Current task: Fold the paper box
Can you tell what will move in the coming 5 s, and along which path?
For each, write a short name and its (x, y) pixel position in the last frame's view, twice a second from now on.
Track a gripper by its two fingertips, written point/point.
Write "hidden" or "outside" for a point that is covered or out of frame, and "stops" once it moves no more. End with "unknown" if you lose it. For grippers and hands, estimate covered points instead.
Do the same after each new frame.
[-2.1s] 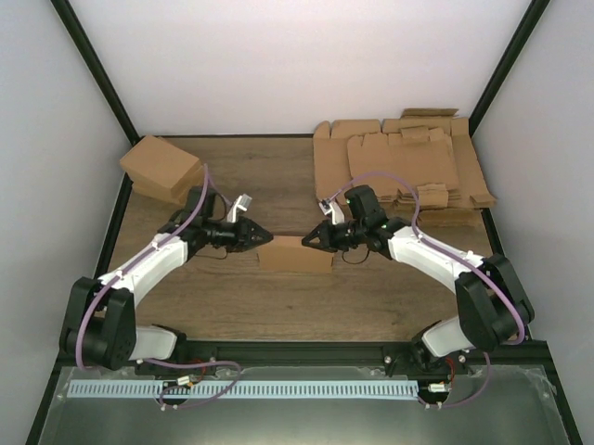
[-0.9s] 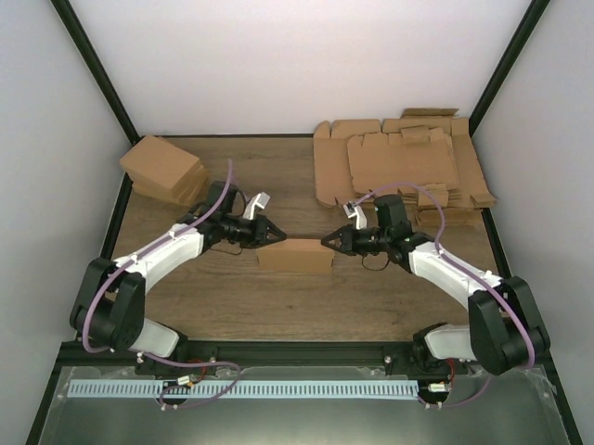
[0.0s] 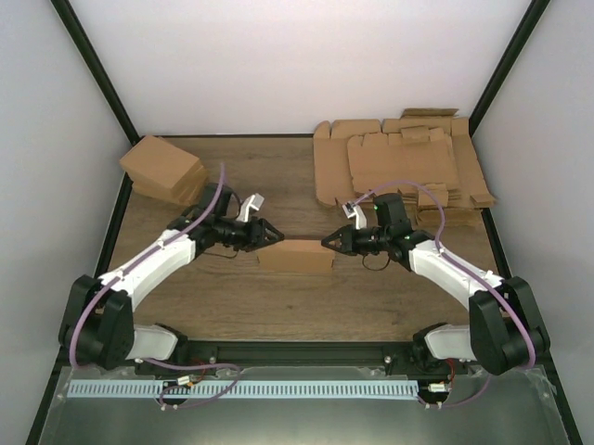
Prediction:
folded brown cardboard box: (295, 256) (295, 256) (294, 259) (292, 262) (292, 263) (289, 259) (276, 240) (219, 189) (177, 161) (151, 154) (153, 150)
robot's left gripper: (275, 240)/(283, 237) (247, 252)/(264, 228) (249, 262)/(257, 228) (251, 265)/(256, 230) (254, 272)/(257, 238) (258, 267)/(259, 253) (244, 244)/(245, 233) (174, 177)/(177, 168) (137, 155)/(139, 147) (111, 163)/(112, 155) (114, 156)/(115, 149)
robot's right gripper: (323, 244)/(323, 244) (323, 245)/(323, 245) (322, 250)/(322, 250) (319, 260)/(319, 260) (319, 260)/(319, 260) (318, 261)/(320, 261) (322, 240)/(327, 240) (321, 241)/(326, 239) (318, 235)/(323, 233) (318, 238)/(322, 236) (317, 232)/(321, 229)

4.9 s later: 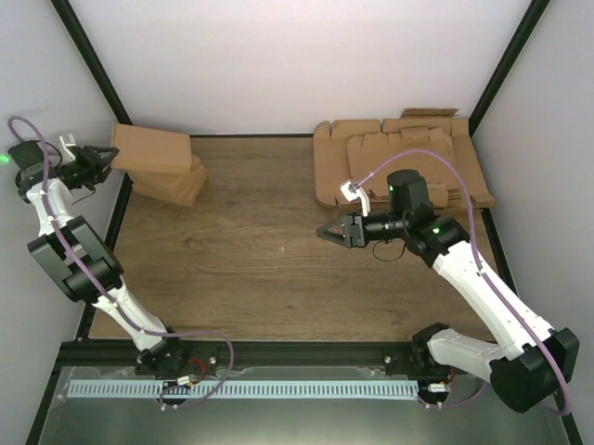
folded brown cardboard box: (152, 150) (156, 149) (155, 156) (155, 162) (155, 161) stops
robot's left gripper: (113, 158)/(114, 150) (117, 158)/(119, 150) (93, 193)/(110, 166) (129, 188)/(129, 187) (141, 195)/(141, 195) (127, 182)/(127, 182) (121, 180)/(121, 180) (120, 172)/(120, 172) (124, 183)/(124, 183) (169, 205)/(169, 205) (168, 200)/(168, 200)

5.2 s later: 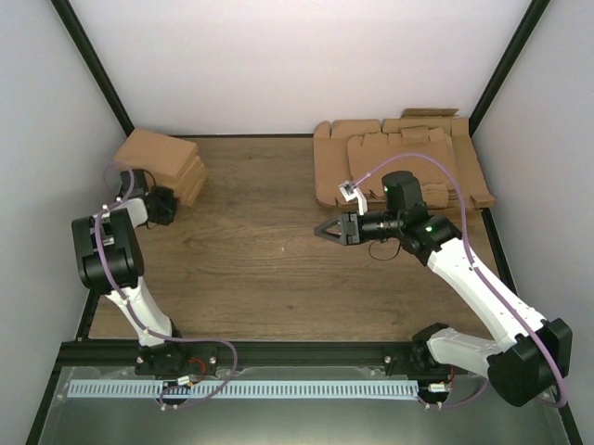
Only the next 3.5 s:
robot's left gripper: (176, 202)/(176, 202) (178, 196)/(178, 195) (175, 200)/(175, 200) (182, 203)/(199, 183) (169, 208)/(200, 200) (159, 213)/(193, 206) (164, 209)/(197, 205) (165, 206)/(198, 203)
robot's right gripper: (315, 232)/(320, 231) (316, 233)/(321, 232) (317, 230)/(323, 229) (340, 211)/(370, 210) (361, 212)/(396, 203) (371, 213)/(406, 205) (382, 212)/(415, 208) (385, 206)/(418, 204)

